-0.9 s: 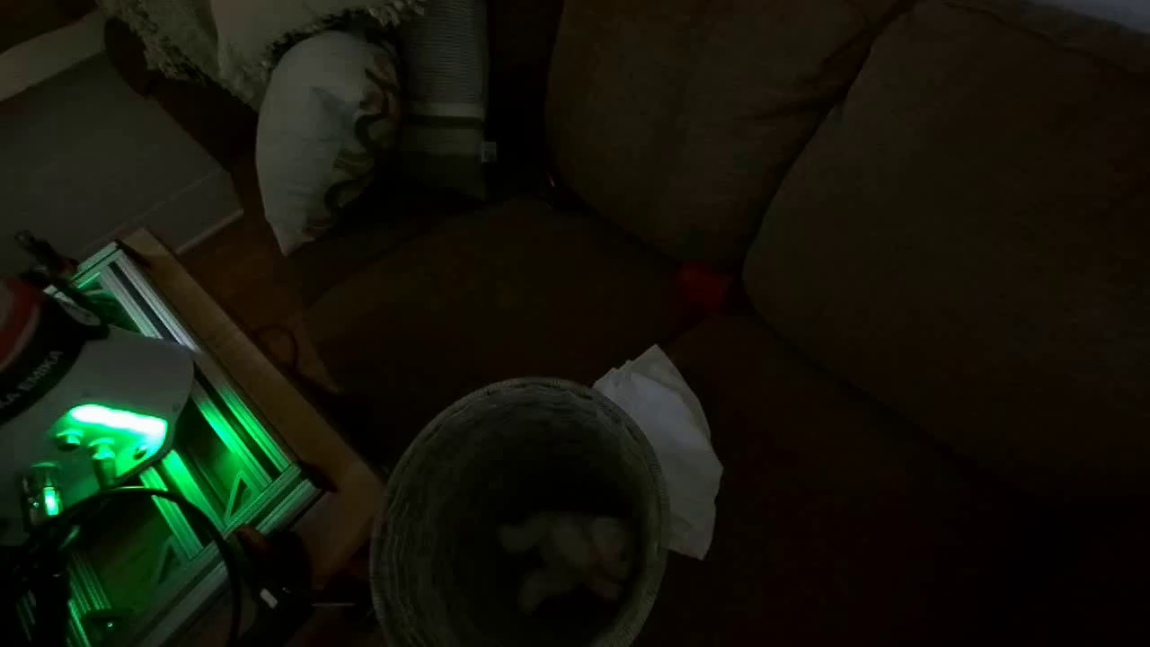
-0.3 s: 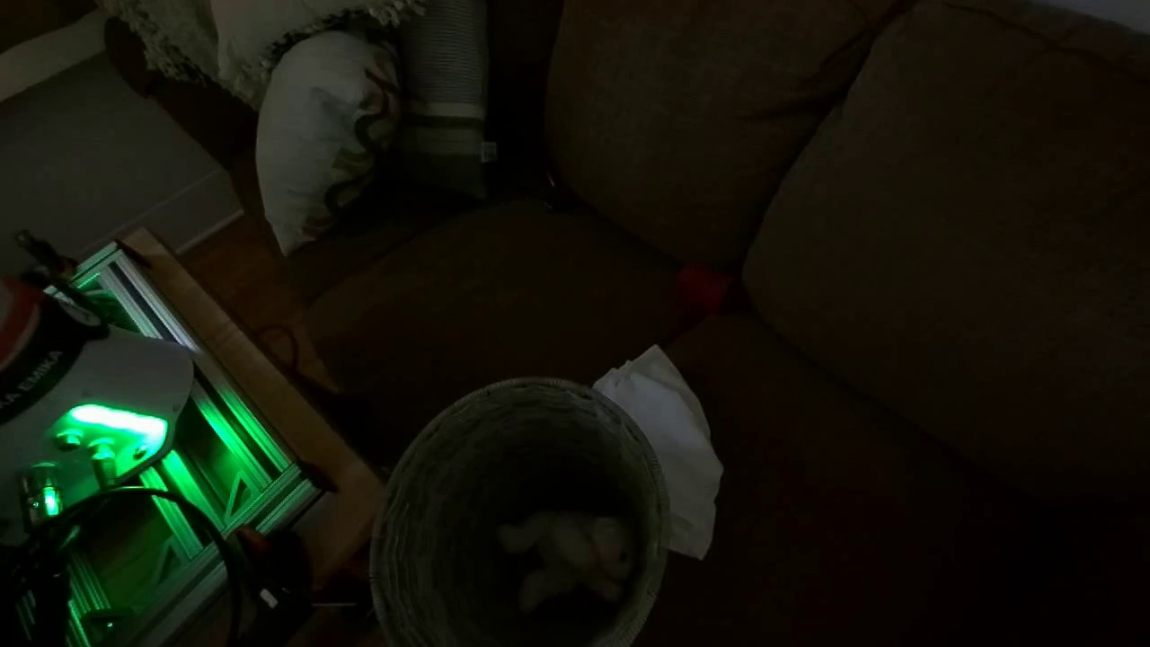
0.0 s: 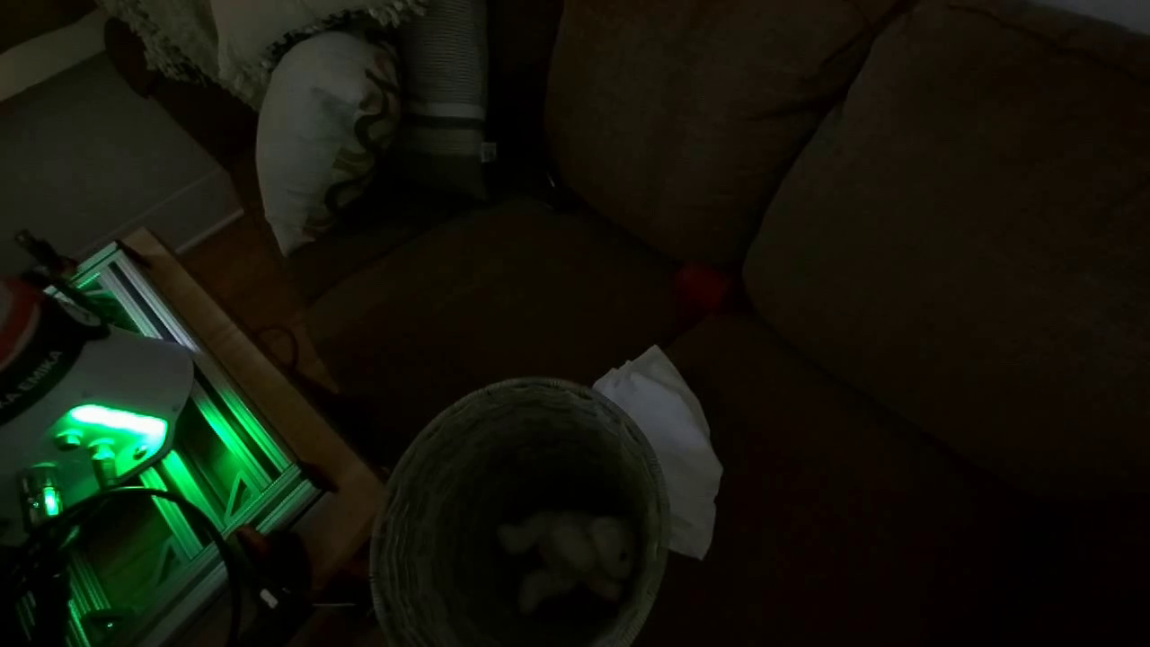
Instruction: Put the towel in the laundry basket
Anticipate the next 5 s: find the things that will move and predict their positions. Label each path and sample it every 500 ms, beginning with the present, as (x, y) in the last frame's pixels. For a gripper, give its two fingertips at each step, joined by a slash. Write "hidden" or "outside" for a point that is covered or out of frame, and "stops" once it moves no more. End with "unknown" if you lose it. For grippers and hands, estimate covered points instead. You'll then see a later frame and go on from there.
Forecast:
white towel: (659, 449) (659, 449) (659, 449) (659, 449) (659, 449) (659, 449) (658, 452) (656, 456) (656, 451) (655, 394) (637, 321)
gripper: outside (628, 91)/(579, 82) (698, 237)/(644, 220) (705, 259)/(650, 241) (727, 339)/(663, 321) (705, 430)/(641, 413) (700, 434)/(638, 424) (659, 429)/(625, 425) (653, 420)/(649, 419) (656, 329)/(652, 329) (636, 262)/(633, 262)

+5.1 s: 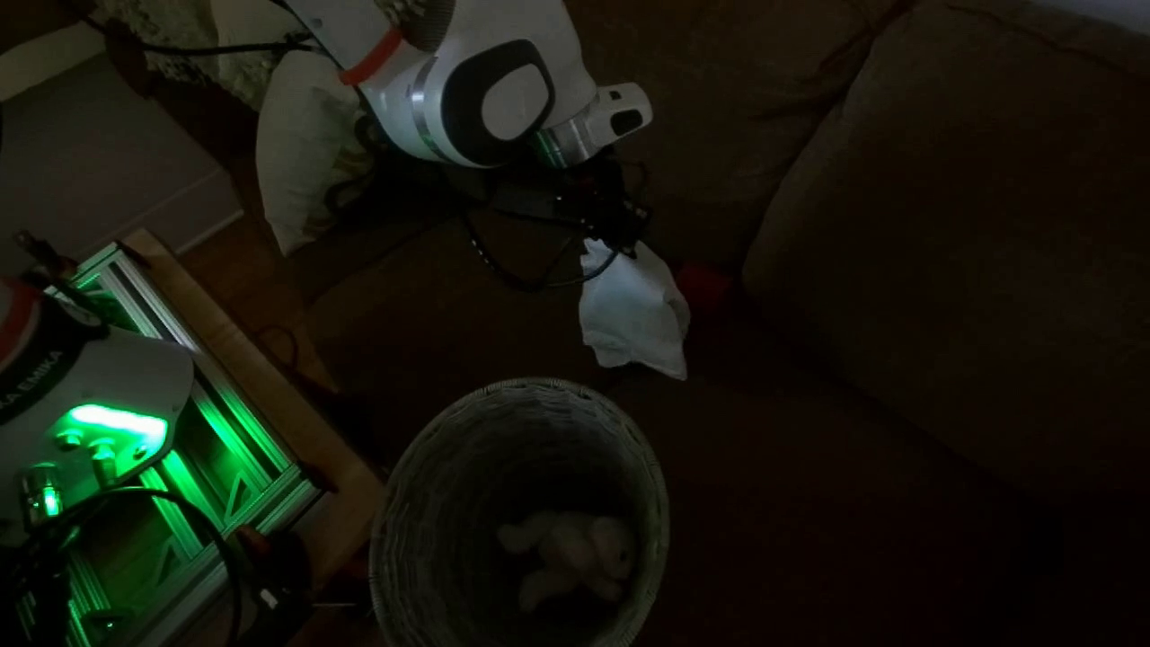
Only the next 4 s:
white towel: (634, 311) (584, 320) (616, 264) (709, 243) (705, 239) (677, 277) (649, 330) (587, 377) (535, 404)
gripper: (630, 261)/(626, 261) (572, 273)/(570, 271) (603, 200)/(600, 198) (692, 130)/(690, 126) (709, 128)/(707, 123) (679, 166)/(678, 159) (649, 248)/(653, 233) (576, 282)/(579, 271) (467, 404)/(473, 381)

